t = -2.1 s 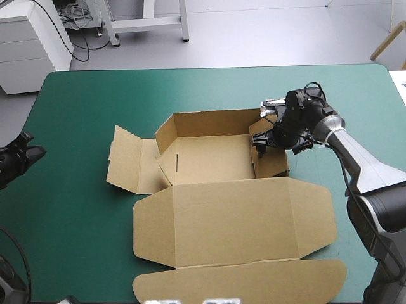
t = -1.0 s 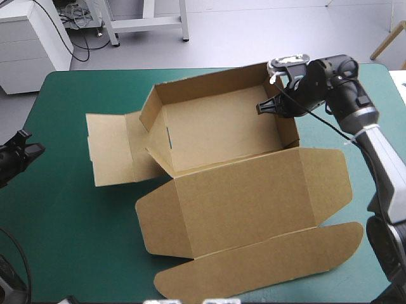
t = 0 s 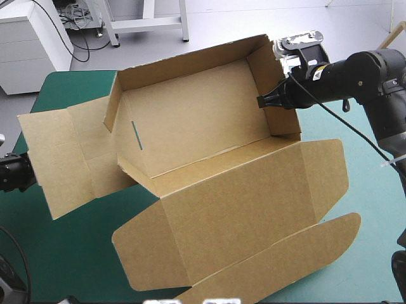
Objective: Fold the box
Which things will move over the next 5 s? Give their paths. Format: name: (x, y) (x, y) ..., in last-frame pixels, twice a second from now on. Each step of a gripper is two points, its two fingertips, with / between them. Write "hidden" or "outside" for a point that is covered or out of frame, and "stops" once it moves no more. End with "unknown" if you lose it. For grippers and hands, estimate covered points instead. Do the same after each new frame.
brown cardboard box: (203, 167) (217, 166) (231, 164) (233, 163) (224, 162) (213, 159) (207, 162) (206, 182) (207, 205) (209, 206) (210, 207)
left gripper: (67, 166)/(66, 163) (105, 149)/(104, 145) (143, 132)/(142, 128) (162, 121)/(160, 116) (160, 126)/(157, 122) (147, 125)/(143, 124) (140, 121)/(136, 121) (148, 131)/(144, 131) (159, 146)/(153, 146) (163, 143)/(151, 144) (167, 141)/(149, 141)
right gripper: (275, 101)/(280, 100) (274, 100)/(280, 98) (274, 98)/(279, 96) (271, 97)/(276, 96) (260, 99)/(265, 98) (256, 99)/(261, 98) (257, 104)/(262, 103) (257, 123)/(262, 123) (255, 145)/(262, 144) (251, 145)/(264, 144) (246, 146)/(267, 143)

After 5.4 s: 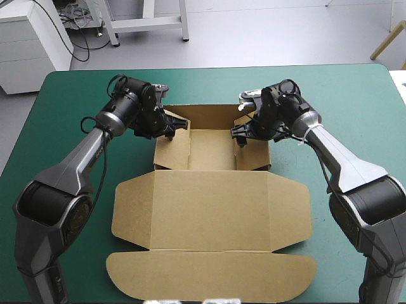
brown cardboard box: (212, 208) (212, 208) (212, 208) (213, 208) (213, 207) (229, 198) (285, 173) (337, 164) (346, 169) stops
left gripper: (171, 139)/(148, 139) (135, 134)/(111, 132) (100, 130)/(74, 125) (78, 153)/(45, 149) (60, 185)/(19, 181) (48, 206)/(1, 202) stops
right gripper: (242, 146)/(269, 143) (246, 141)/(274, 138) (250, 137)/(278, 133) (255, 141)/(275, 139) (260, 148)/(271, 147) (273, 142)/(278, 141) (329, 122)/(334, 122) (390, 121)/(397, 122) (393, 116)/(404, 121) (397, 84)/(405, 89) (355, 88)/(392, 90)

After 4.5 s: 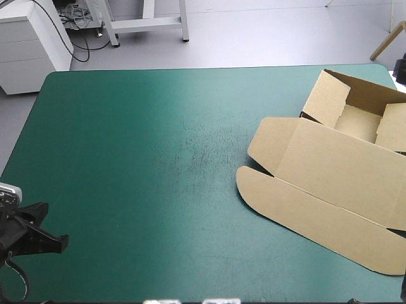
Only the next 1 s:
left gripper: (47, 205)/(1, 202) (47, 205)/(1, 202) (55, 211)/(8, 207)
right gripper: (397, 80)/(405, 85) (352, 91)/(391, 93) (346, 166)/(390, 167)

